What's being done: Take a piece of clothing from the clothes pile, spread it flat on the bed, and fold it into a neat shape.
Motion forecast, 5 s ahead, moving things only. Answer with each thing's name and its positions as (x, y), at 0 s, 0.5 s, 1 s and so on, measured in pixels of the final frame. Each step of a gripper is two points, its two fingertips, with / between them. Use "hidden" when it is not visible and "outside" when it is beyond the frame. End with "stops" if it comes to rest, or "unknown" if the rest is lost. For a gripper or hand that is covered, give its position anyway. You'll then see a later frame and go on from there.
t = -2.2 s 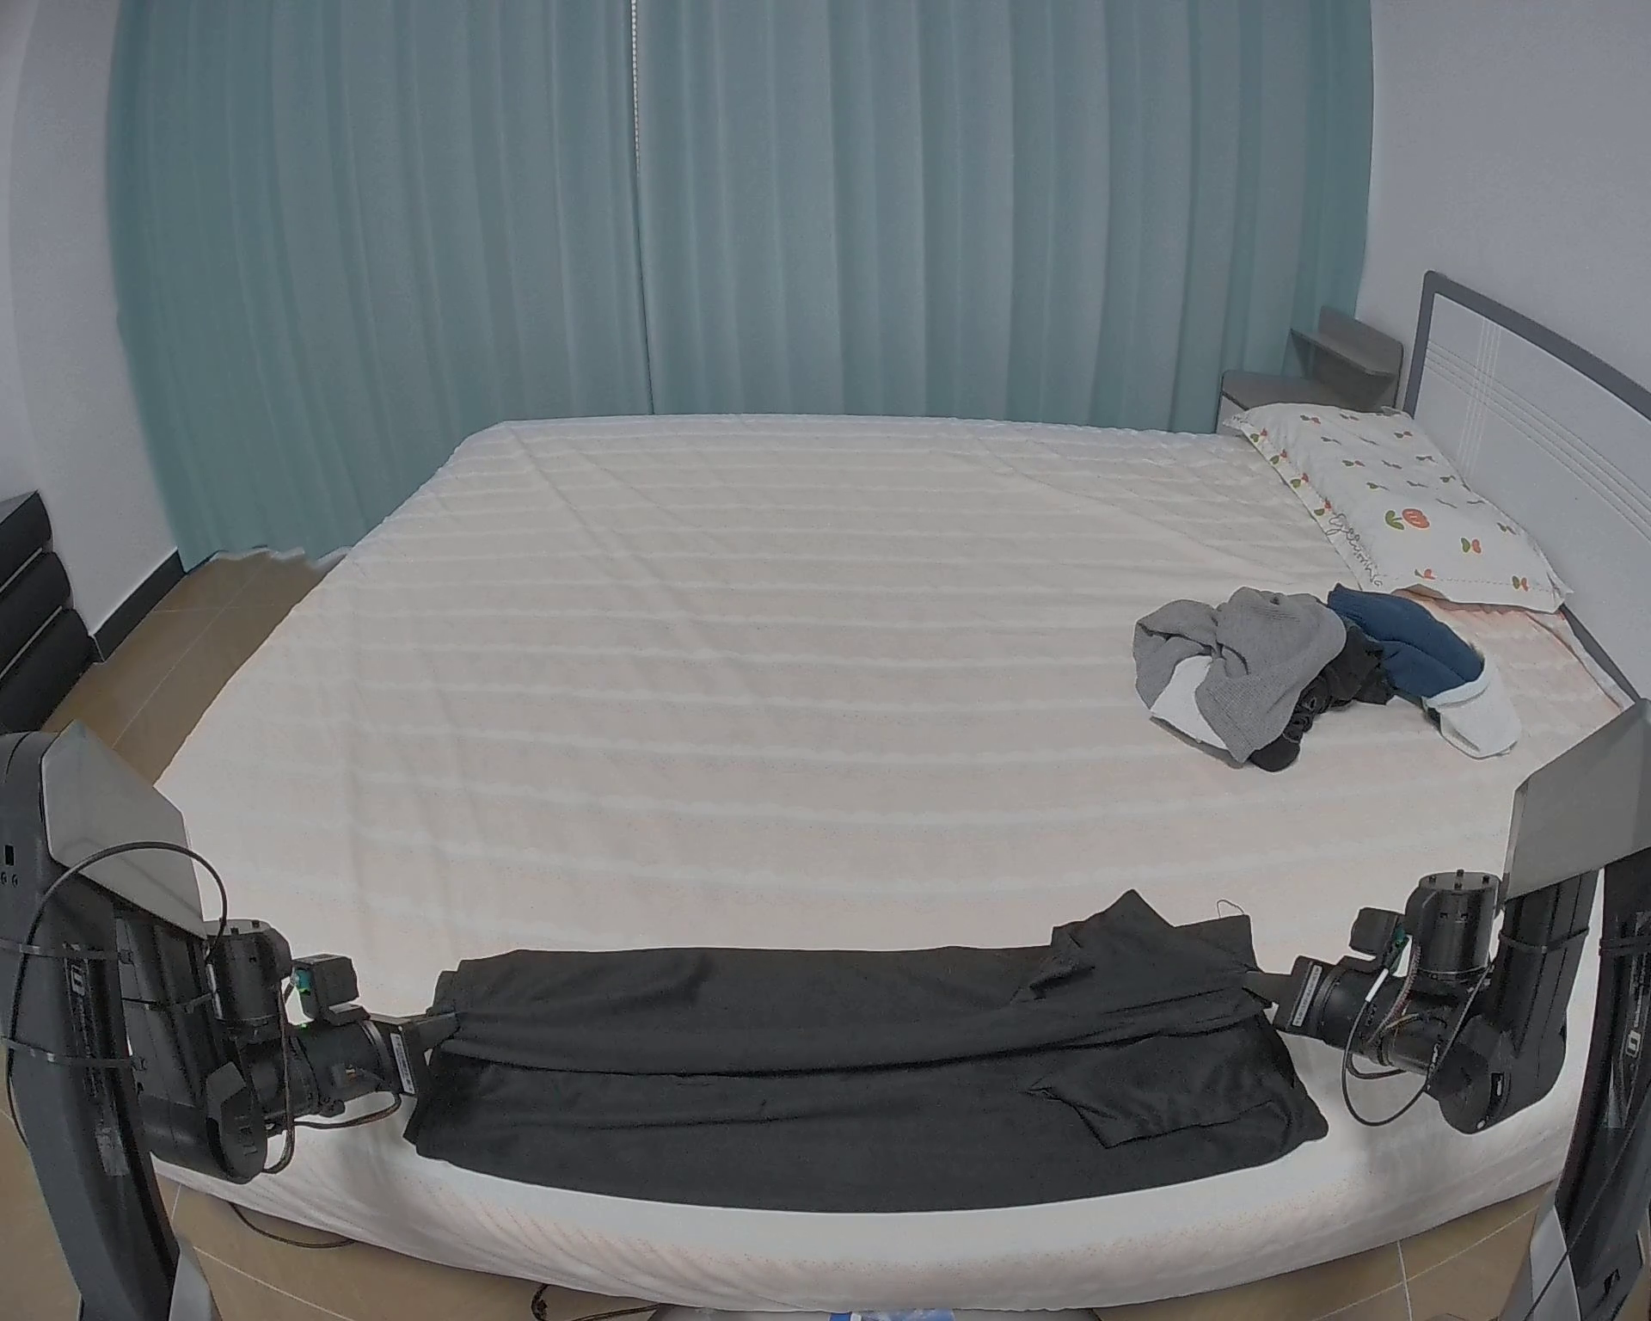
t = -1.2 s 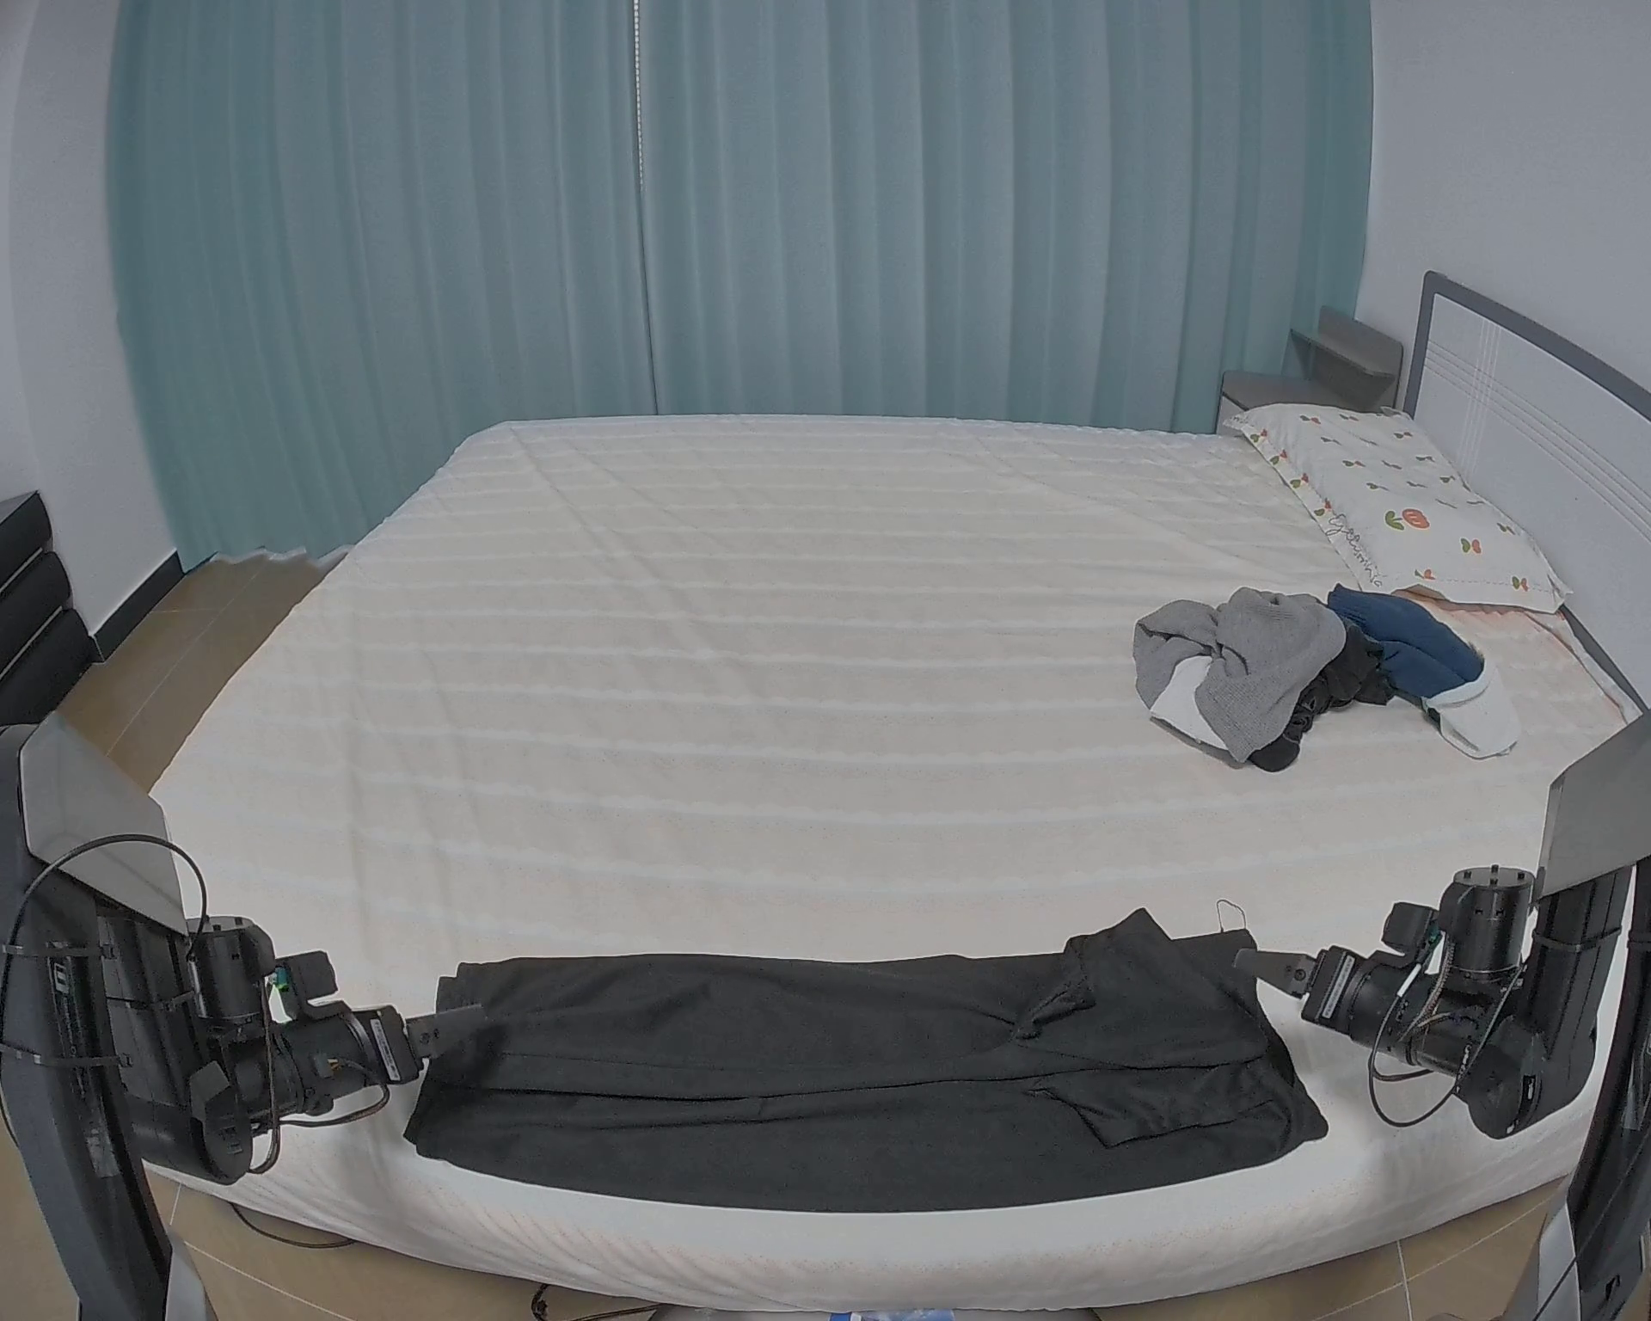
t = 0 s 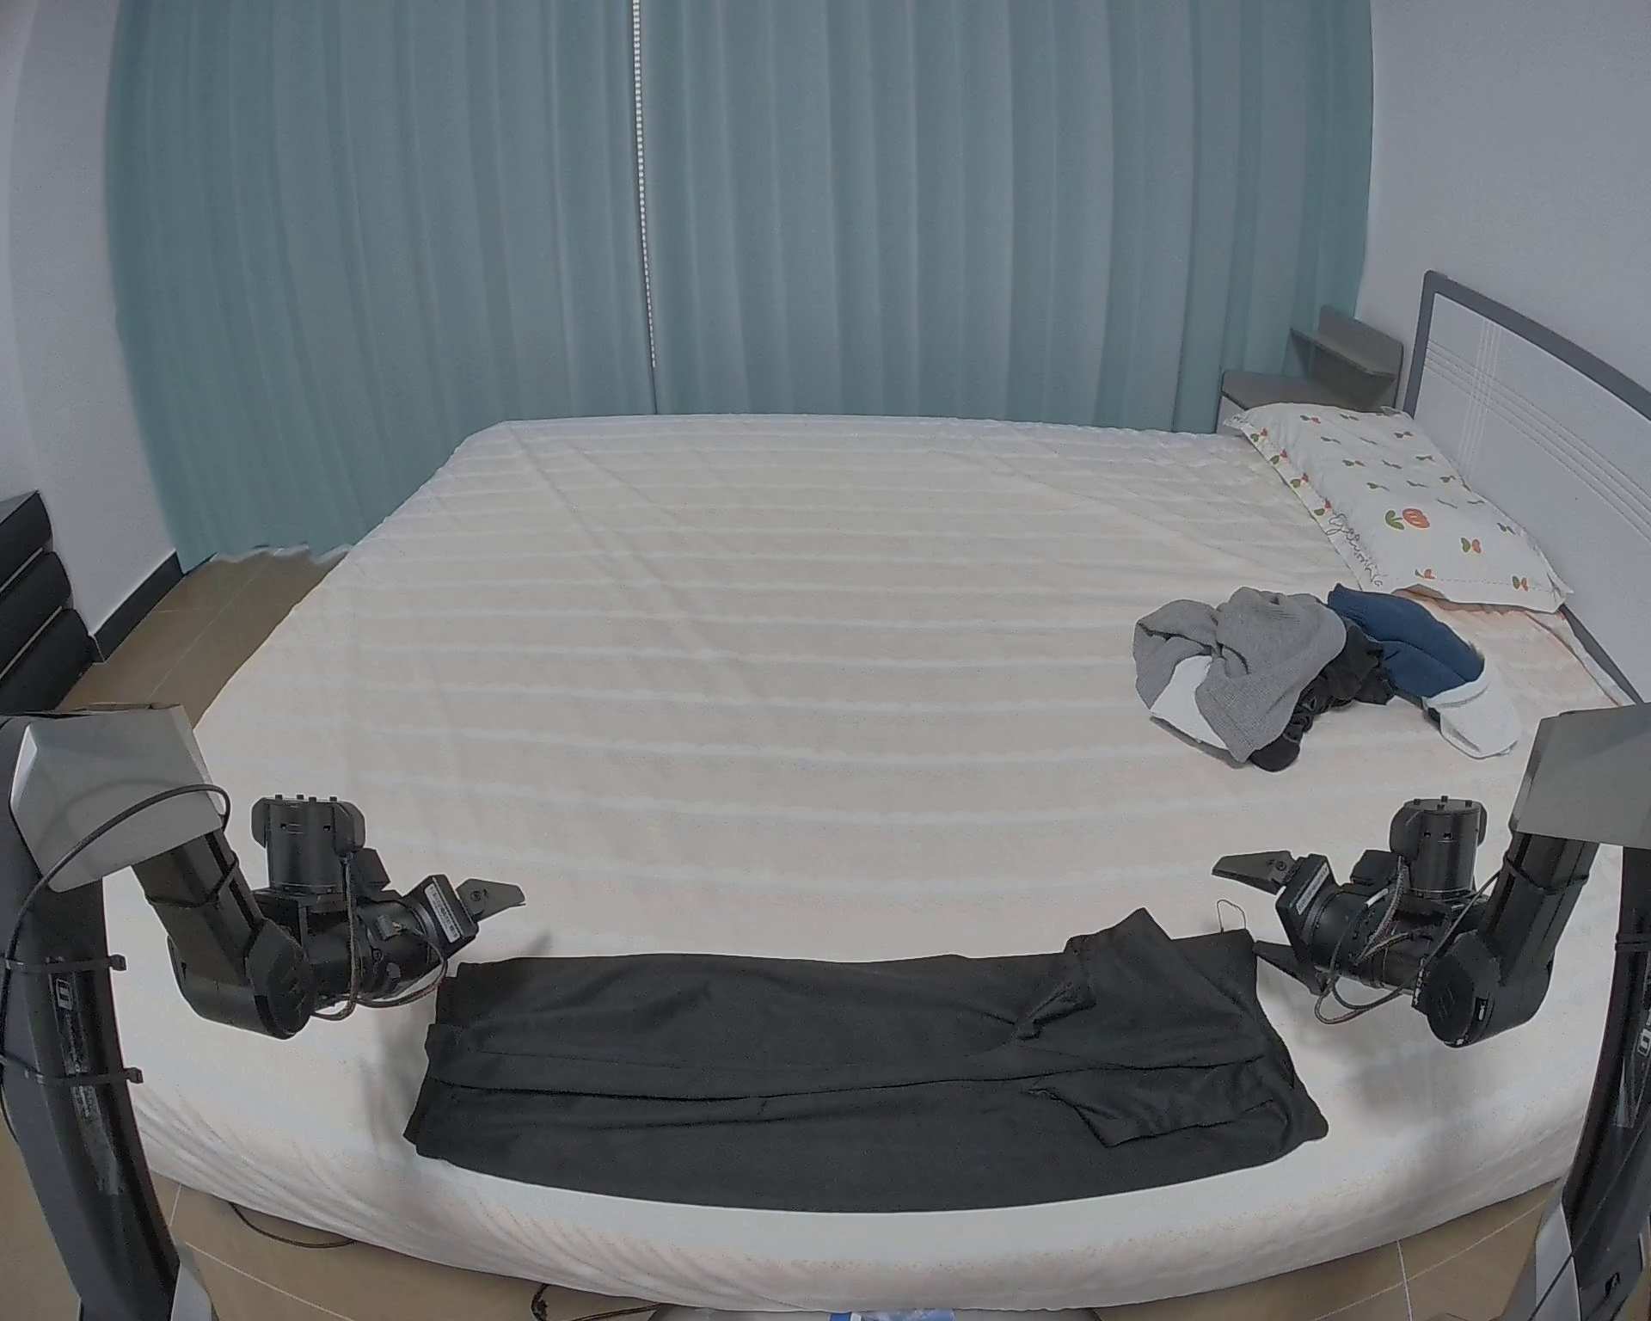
robot's left gripper: (448, 950)/(520, 897) (459, 965)/(524, 923) (457, 940)/(461, 937) (450, 937)/(454, 934) (438, 974)/(505, 914) (452, 974)/(515, 928) (461, 944)/(465, 941) (444, 940)/(448, 937) stops
robot's right gripper: (1224, 856)/(1261, 934) (1224, 868)/(1261, 946) (1225, 866)/(1262, 943) (1227, 865)/(1265, 943) (1222, 875)/(1261, 952) (1221, 877)/(1260, 954) (1222, 876)/(1260, 953) (1233, 864)/(1272, 941) (1219, 867)/(1262, 939) (1237, 909)/(1240, 913) (1245, 900)/(1248, 904)

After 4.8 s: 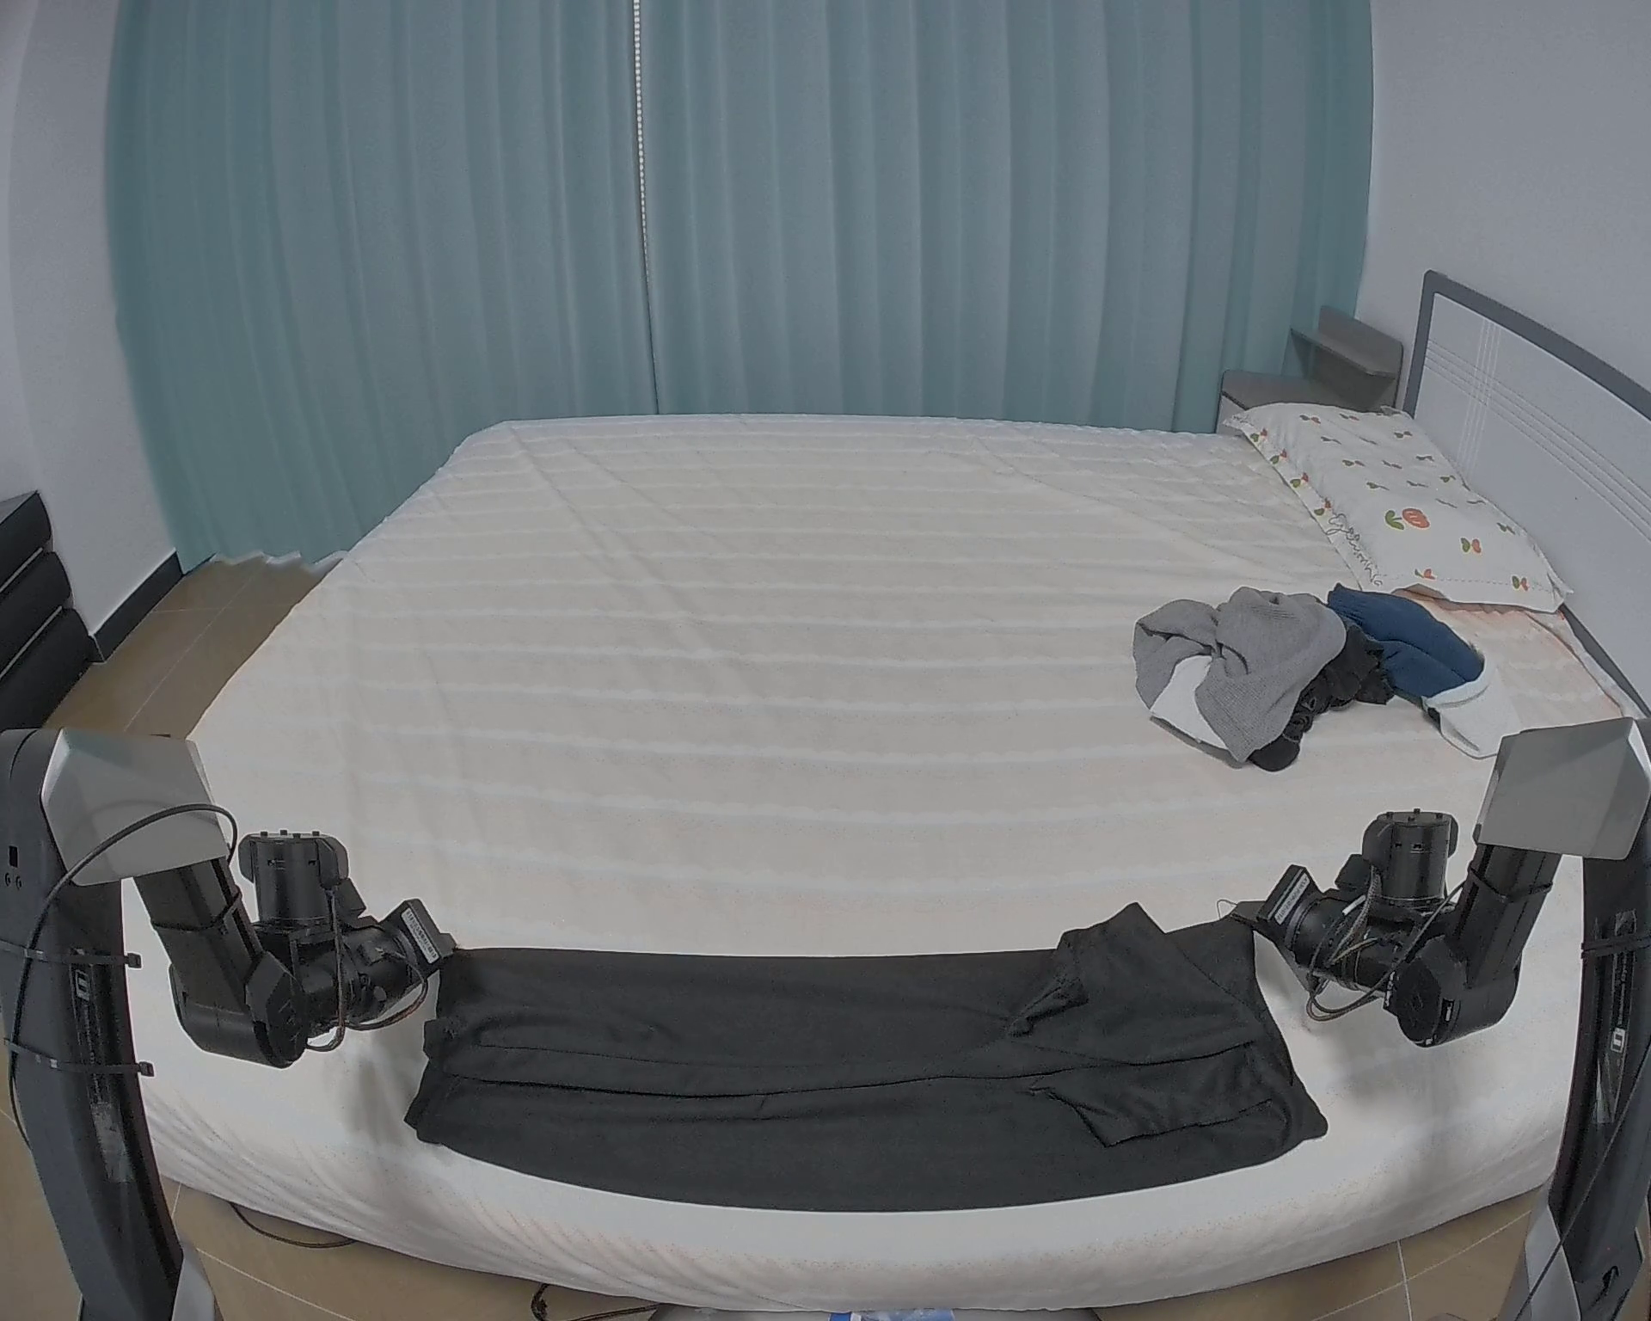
robot's left gripper: (446, 945)/(450, 942) (439, 952)/(457, 937) (415, 971)/(478, 911) (415, 962)/(473, 897) stops
robot's right gripper: (1244, 899)/(1246, 902) (1236, 880)/(1258, 910) (1212, 866)/(1269, 919) (1139, 911)/(1215, 942) (1163, 956)/(1177, 960) (1209, 974)/(1213, 975) (1230, 991)/(1234, 992) (1194, 936)/(1273, 956) (1062, 924)/(1153, 956) (1032, 968)/(1132, 993) (984, 963)/(1084, 989)

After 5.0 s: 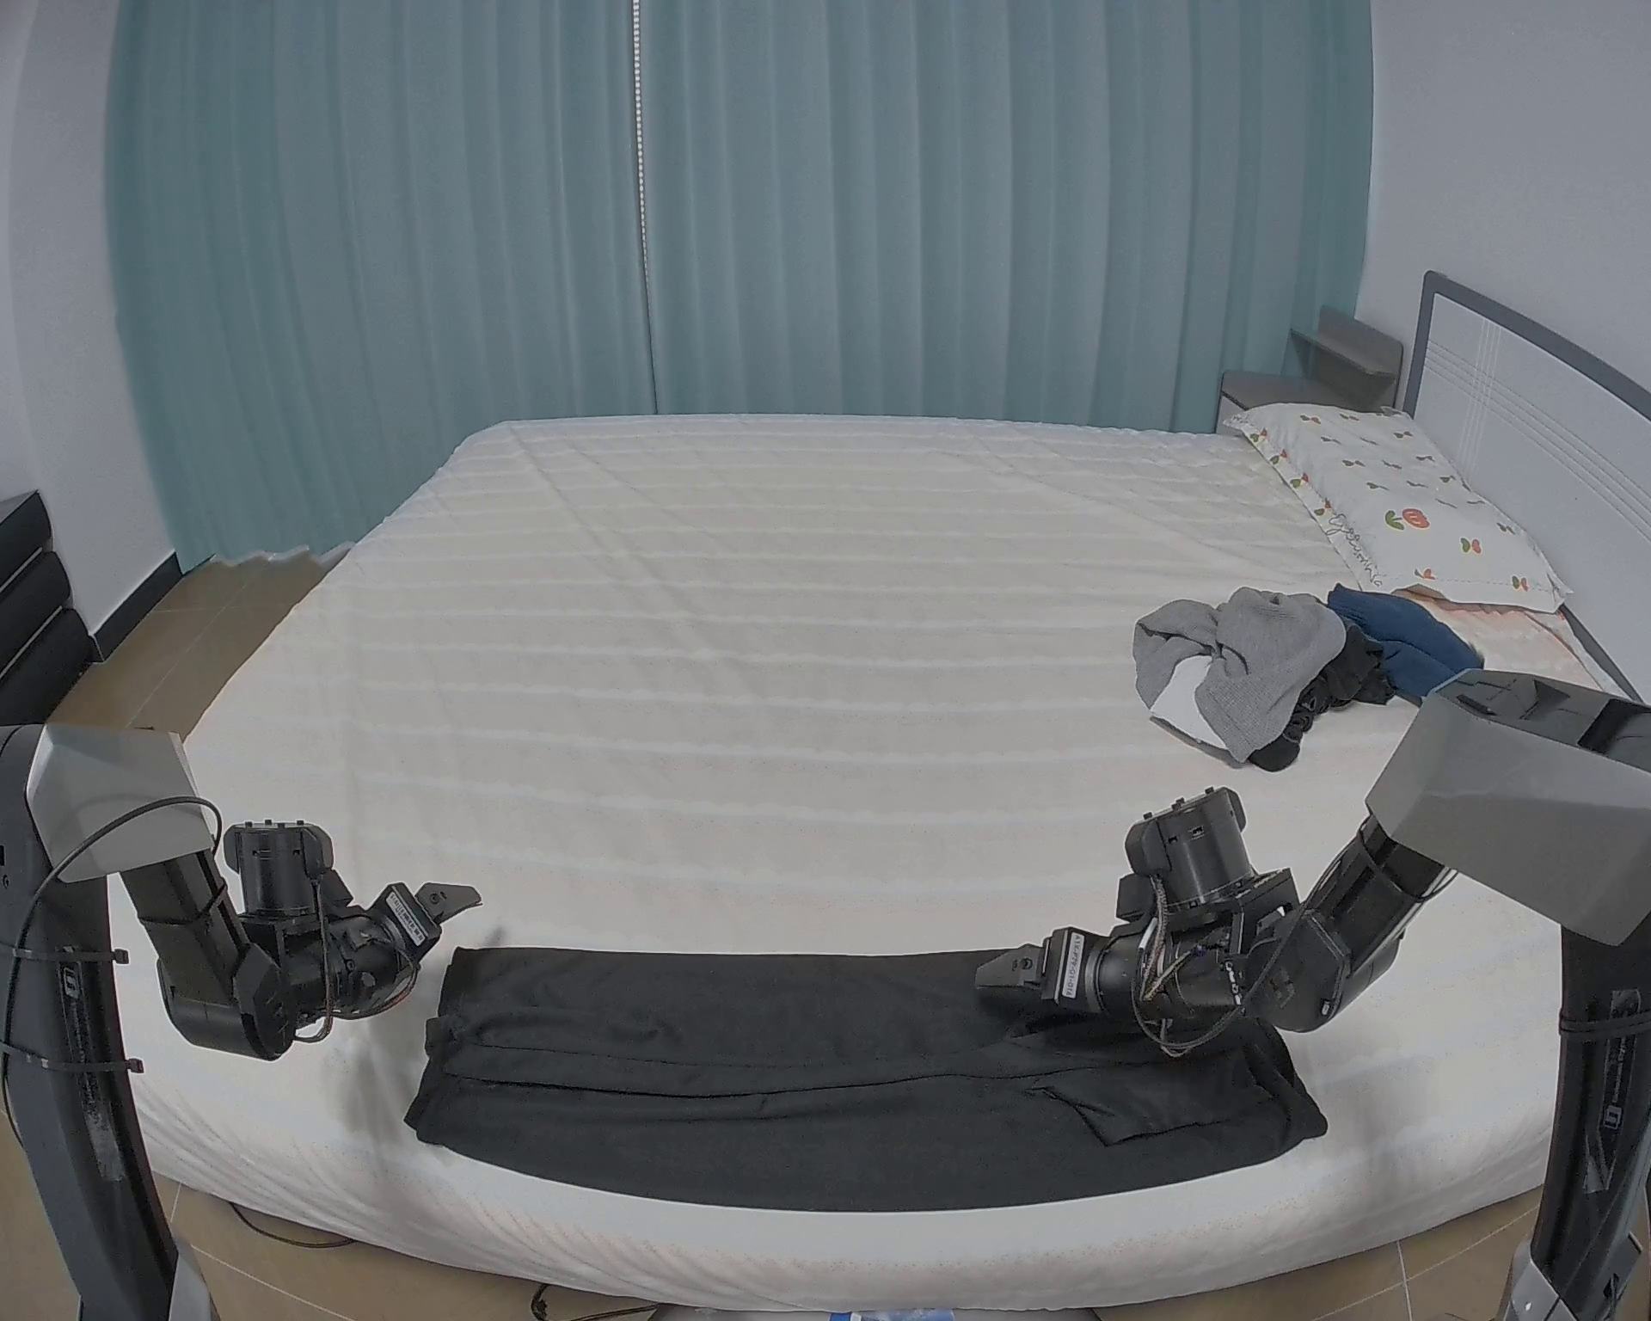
black T-shirt: (867, 1066) (867, 1066) (867, 1066) (867, 1066) (867, 1066) (867, 1066) (867, 1066) (867, 1066) (867, 1038) stops
robot's left gripper: (416, 962)/(474, 898) (416, 962)/(475, 898) (416, 962)/(475, 898) (416, 962)/(475, 898) (416, 962)/(474, 898) (413, 962)/(471, 897) (405, 978)/(472, 908) (408, 1059)/(476, 981) (419, 1048)/(496, 973) (440, 1028)/(518, 955) (460, 990)/(465, 986)
robot's right gripper: (984, 963)/(1084, 989) (977, 894)/(1070, 943) (982, 872)/(1063, 935) (1022, 844)/(1099, 913) (975, 897)/(1060, 956) (974, 856)/(1056, 917) (1107, 840)/(1181, 912) (1162, 888)/(1223, 977) (1162, 908)/(1223, 997) stops

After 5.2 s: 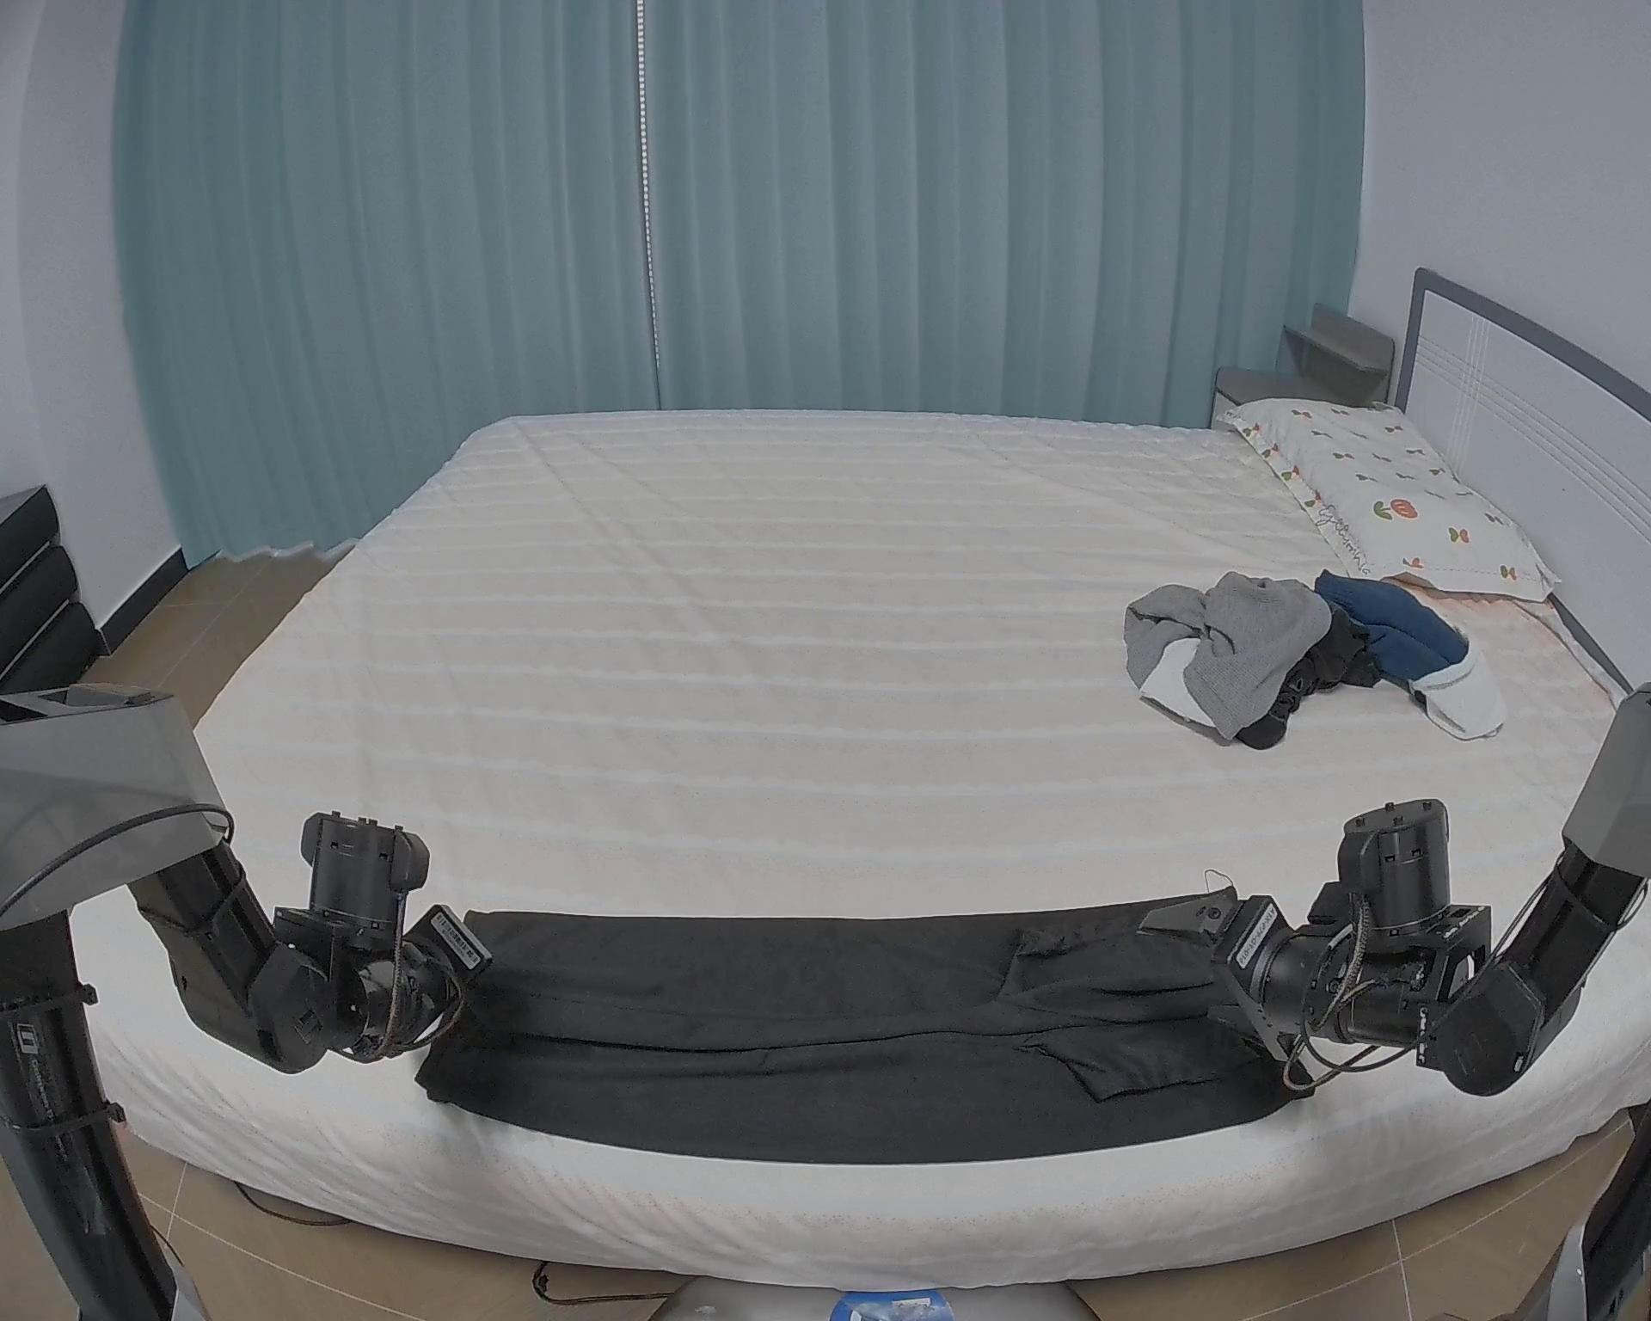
black T-shirt: (867, 1027) (864, 1024) (864, 1024) (864, 1024) (864, 1024) (864, 1022) (863, 1008) (861, 981) (859, 966) (859, 970) (861, 986)
robot's left gripper: (455, 974)/(460, 970) (452, 923)/(457, 917) (452, 920)/(456, 914) (452, 919)/(457, 914) (453, 919)/(457, 913) (447, 912)/(451, 906) (455, 860)/(459, 854) (466, 792)/(469, 786) (449, 795)/(452, 790) (454, 802)/(457, 796) (454, 849)/(457, 844)
robot's right gripper: (1152, 911)/(1214, 999) (1171, 900)/(1224, 995) (1184, 917)/(1241, 1013) (1175, 914)/(1231, 1008) (1163, 909)/(1219, 1001) (1188, 963)/(1191, 968) (1187, 876)/(1190, 881) (1179, 780)/(1182, 785) (1189, 761)/(1192, 766) (1177, 767)/(1180, 772) (1186, 812)/(1189, 817)

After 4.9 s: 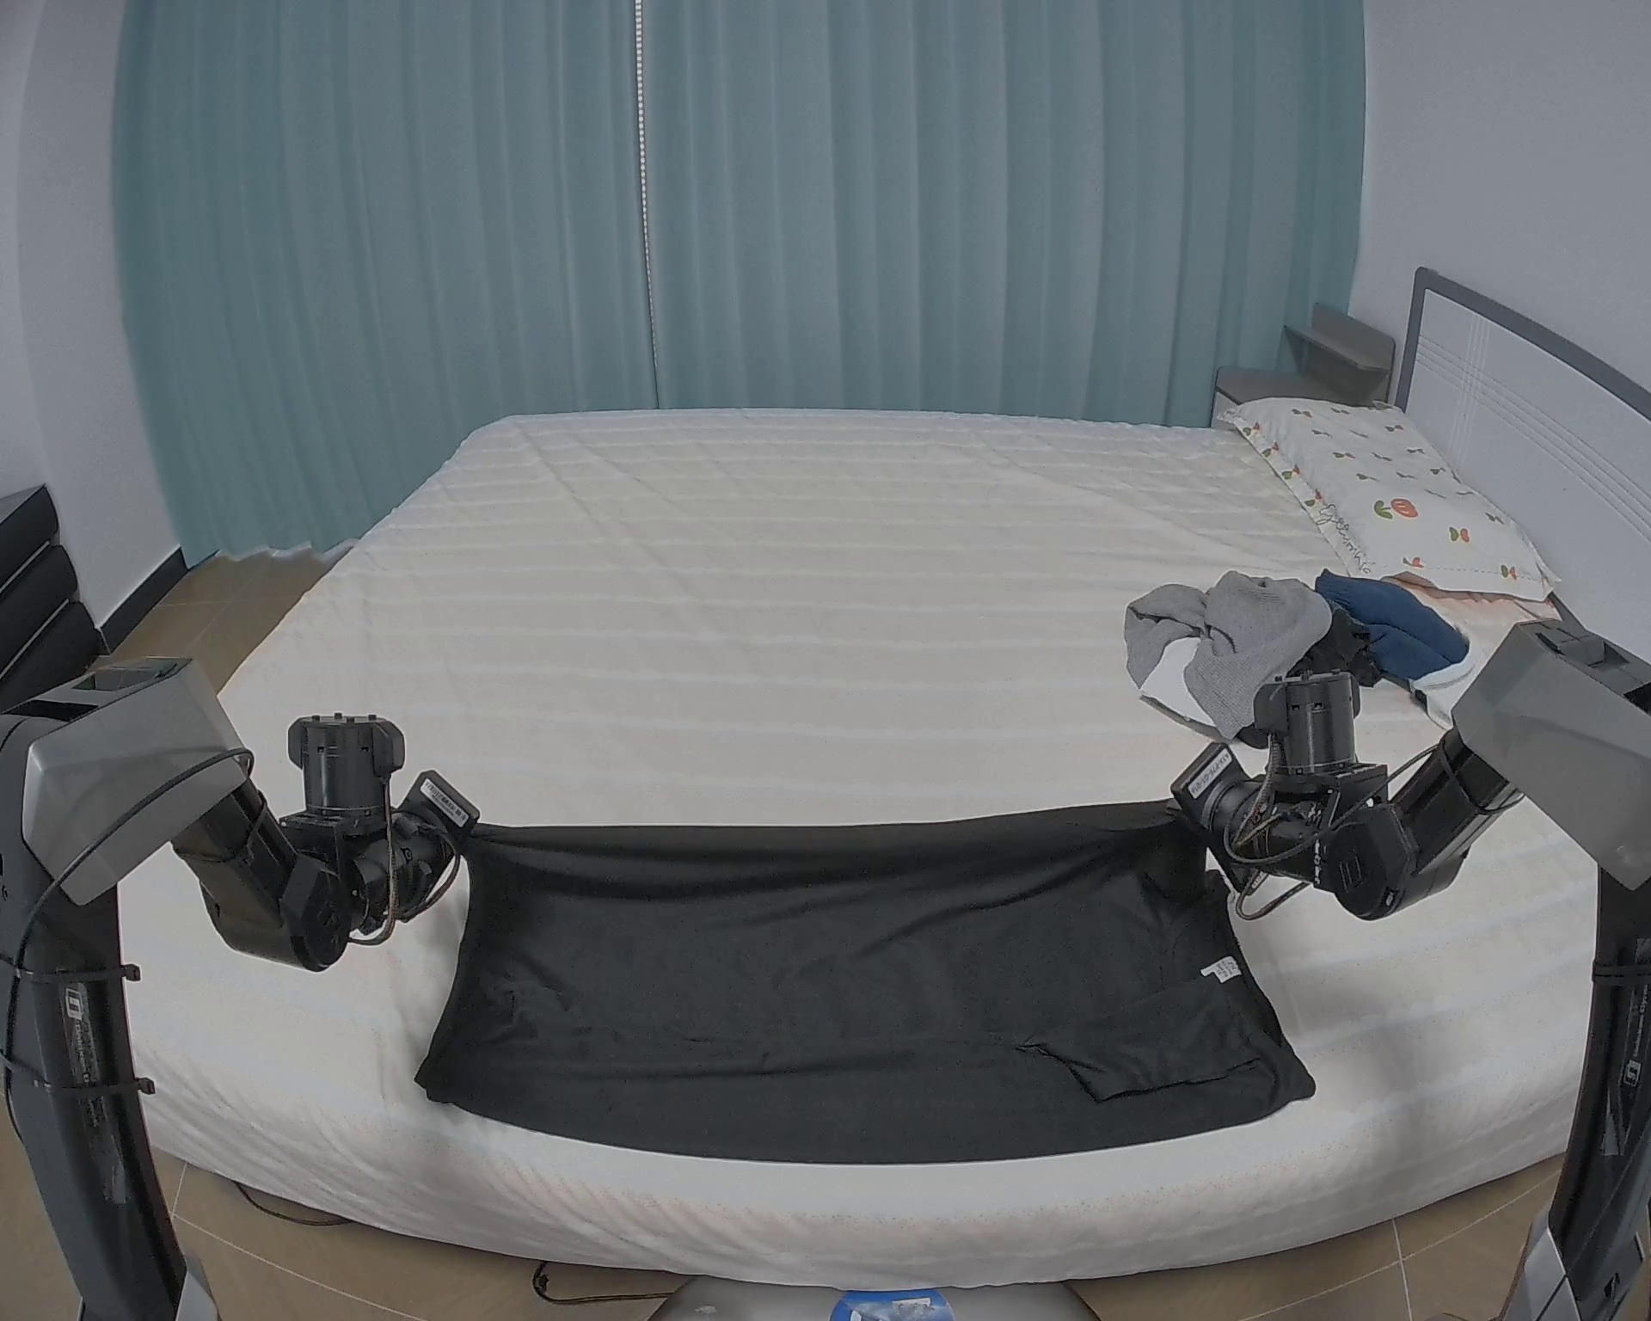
black T-shirt: (859, 980) (867, 1009) (867, 1022) stops
robot's left gripper: (456, 831)/(459, 826) (443, 909)/(448, 905) (444, 983)/(449, 979) (435, 1003)/(458, 987) (388, 1001)/(468, 940) (411, 927)/(480, 858) (449, 930)/(511, 871) (460, 902)/(463, 898) (433, 934)/(488, 874) (416, 961)/(481, 890) (428, 992)/(506, 948)
robot's right gripper: (1183, 796)/(1186, 800) (1201, 883)/(1205, 887) (1205, 943)/(1209, 946) (1175, 940)/(1228, 981) (1195, 858)/(1267, 927) (1200, 846)/(1255, 930) (1206, 859)/(1245, 949) (1205, 899)/(1246, 989) (1202, 907)/(1244, 995) stops

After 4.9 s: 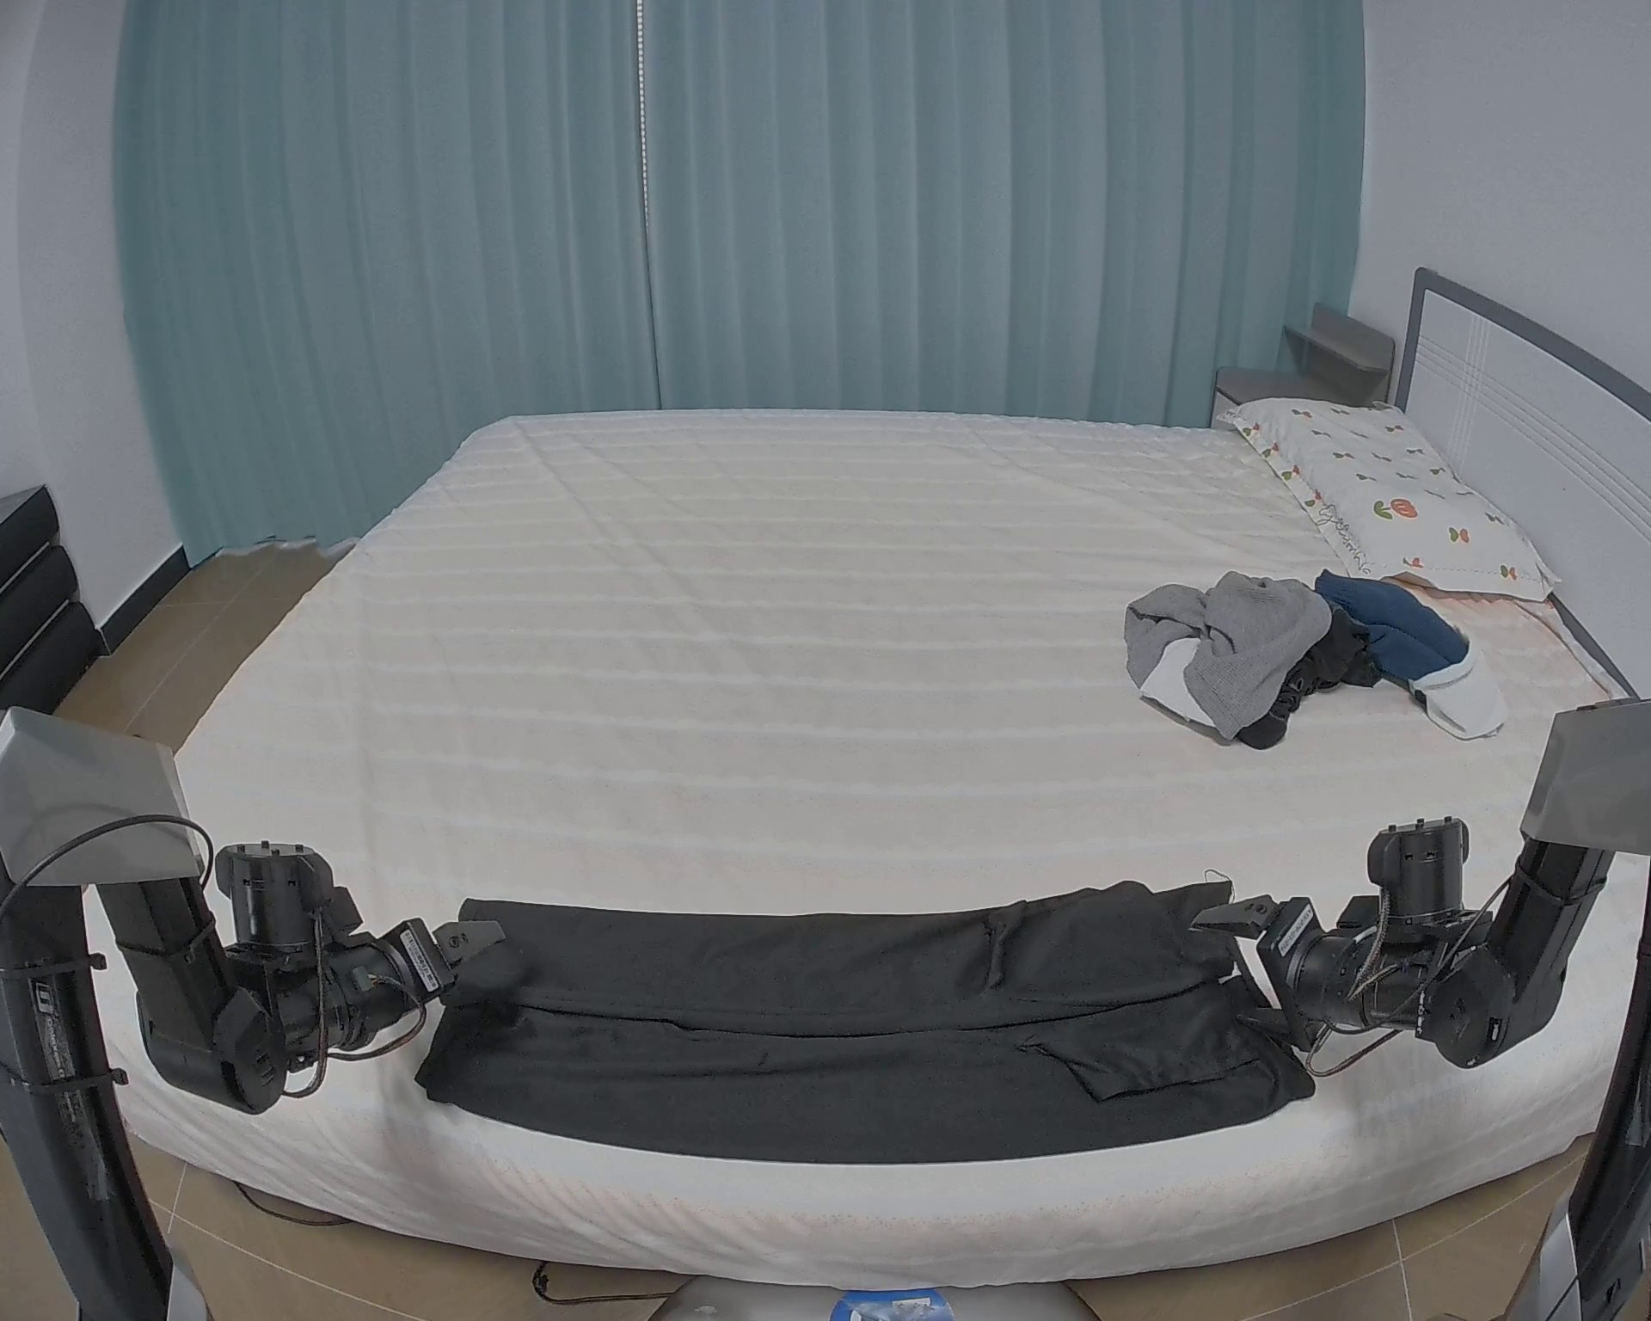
black T-shirt: (867, 1024) (867, 1024) (867, 1024) (860, 1024) (859, 1024) (859, 1024) (859, 1024) (858, 999) (855, 969) stops
robot's left gripper: (420, 981)/(497, 933) (437, 1020)/(518, 982) (454, 1015)/(459, 1013) (429, 1016)/(434, 1014) (426, 1017)/(434, 1013) (383, 1011)/(462, 969) (400, 994)/(469, 940) (419, 1000)/(482, 941) stops
robot's right gripper: (1201, 913)/(1244, 1000) (1200, 915)/(1243, 1003) (1201, 916)/(1244, 1004) (1201, 915)/(1244, 1003) (1201, 915)/(1244, 1003) (1202, 916)/(1245, 1004) (1168, 936)/(1221, 1022) (1134, 968)/(1197, 1054) (1137, 967)/(1195, 1054) (1130, 940)/(1184, 1030) (1157, 982)/(1160, 986)

